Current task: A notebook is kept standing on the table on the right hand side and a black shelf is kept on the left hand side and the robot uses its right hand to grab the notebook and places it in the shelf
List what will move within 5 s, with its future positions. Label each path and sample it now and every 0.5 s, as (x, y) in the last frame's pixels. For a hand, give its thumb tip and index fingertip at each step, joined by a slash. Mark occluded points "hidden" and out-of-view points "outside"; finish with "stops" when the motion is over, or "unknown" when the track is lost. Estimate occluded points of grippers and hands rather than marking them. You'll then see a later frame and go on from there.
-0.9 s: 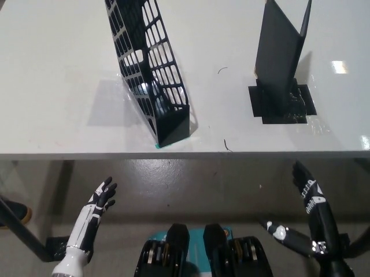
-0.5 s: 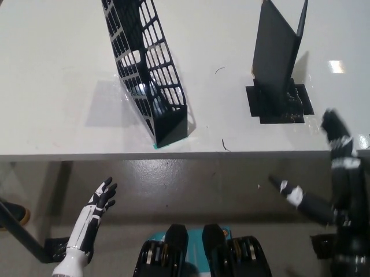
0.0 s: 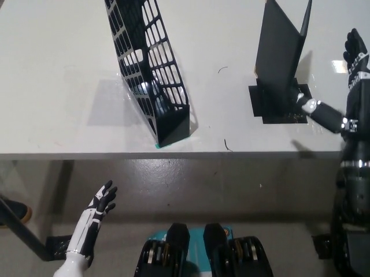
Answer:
black notebook: (280, 53) (280, 53) (279, 49) (268, 50) (263, 60) (271, 33) (274, 5) hidden hidden hidden (182, 0)
left robot hand: (108, 192)/(110, 181) (109, 199)/(112, 188) (110, 200)/(114, 189) (111, 200)/(114, 190) (110, 200)/(114, 189) (110, 200)/(113, 189) (110, 201)/(114, 190) (110, 202)/(114, 192) (111, 207)/(115, 197) (114, 211)/(118, 201) (118, 213)/(122, 203)
right robot hand: (293, 91)/(354, 29) (292, 82)/(346, 40) (266, 58)/(316, 15) (271, 27)/(298, 4) (286, 22)/(298, 14) (296, 11)/(311, 9) outside outside outside outside outside

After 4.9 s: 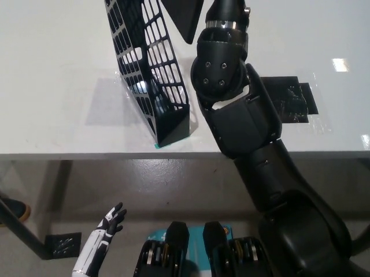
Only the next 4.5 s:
black notebook: (183, 0) (182, 0) (174, 0) (167, 2) (160, 21) (153, 59) (152, 71) (159, 72) stops
right robot hand: outside outside outside outside (160, 0)/(181, 0) (143, 14)/(175, 0) (133, 20)/(177, 0) (172, 0)/(223, 0) (248, 59)/(315, 30) (286, 147)/(363, 75)

